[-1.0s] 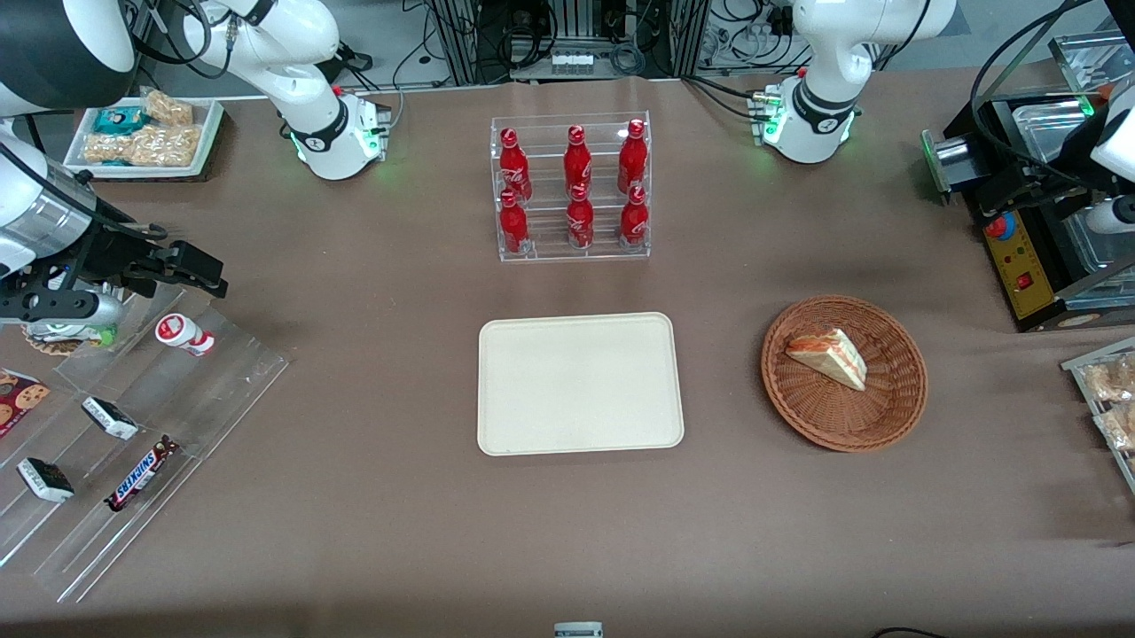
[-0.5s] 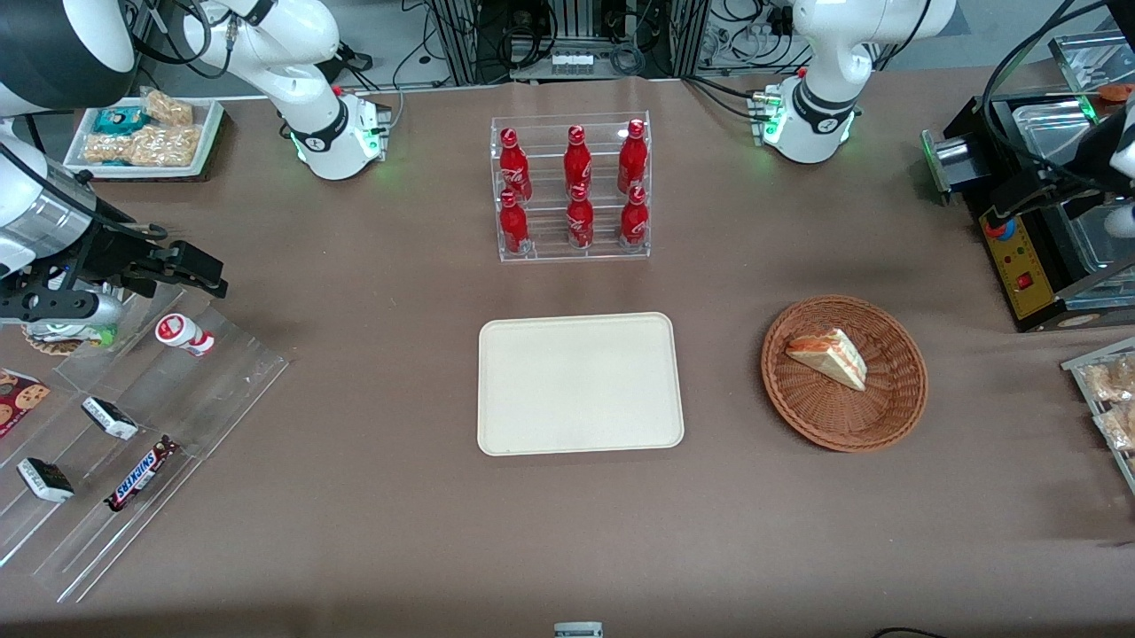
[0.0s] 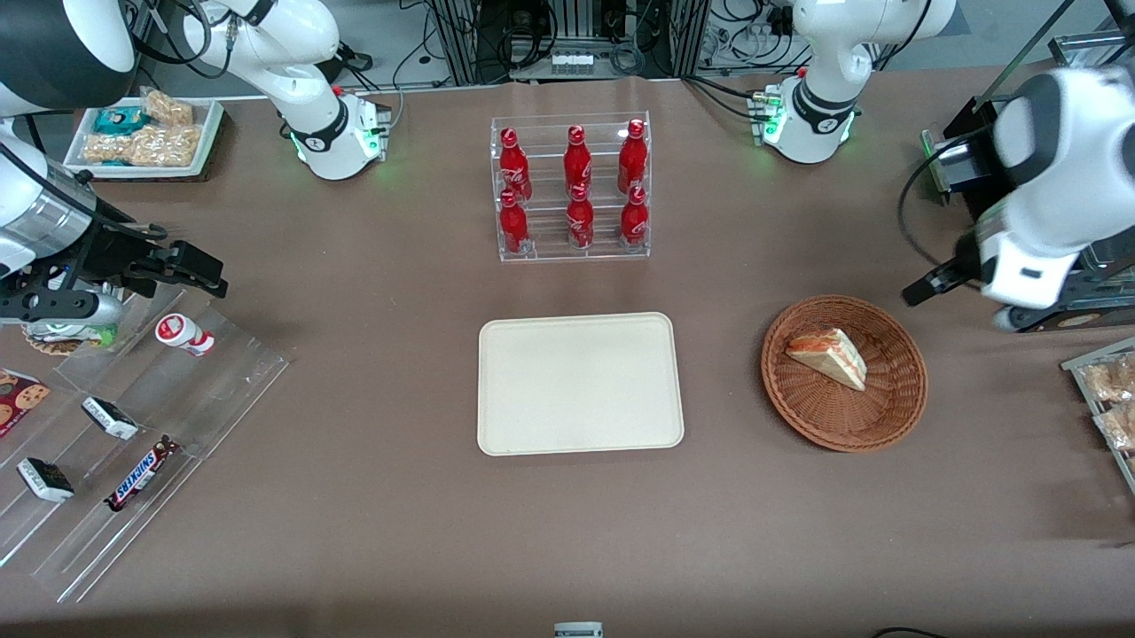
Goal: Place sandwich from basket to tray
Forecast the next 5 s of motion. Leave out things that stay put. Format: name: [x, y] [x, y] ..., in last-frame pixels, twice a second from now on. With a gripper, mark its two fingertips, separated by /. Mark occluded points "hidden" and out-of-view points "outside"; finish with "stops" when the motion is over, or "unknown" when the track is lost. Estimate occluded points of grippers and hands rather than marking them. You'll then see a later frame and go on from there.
triangular sandwich: [828, 356] [828, 356] [828, 356] [825, 356] [807, 353] [644, 349] [586, 374] [584, 378] [585, 369] stops
gripper: [909, 299]/[957, 272] [835, 345]/[860, 304] [824, 356]/[846, 316] [827, 357]/[837, 337] [820, 338]/[827, 331] [630, 307]/[638, 305] [584, 341]/[591, 341] [571, 352]/[598, 351] [670, 370]/[728, 345] [882, 309]/[948, 281] [991, 229]/[1060, 221]

